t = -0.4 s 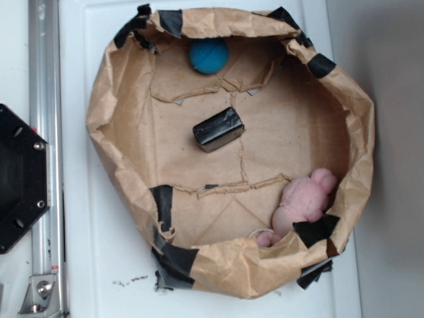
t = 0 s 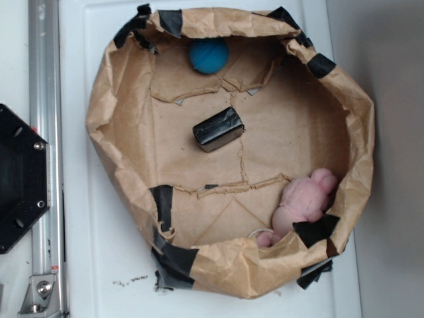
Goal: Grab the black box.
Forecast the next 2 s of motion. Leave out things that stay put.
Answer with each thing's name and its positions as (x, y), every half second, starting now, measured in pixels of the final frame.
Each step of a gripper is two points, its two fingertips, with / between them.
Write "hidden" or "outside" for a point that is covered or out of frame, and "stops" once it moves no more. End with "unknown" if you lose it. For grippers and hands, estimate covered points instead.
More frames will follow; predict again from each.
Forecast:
black box: (219, 129) (219, 129) (219, 129) (228, 133) (211, 135)
black robot gripper: outside (163, 187)/(132, 115) (230, 162)/(197, 95) (246, 165)/(220, 100) (225, 167)/(207, 101)

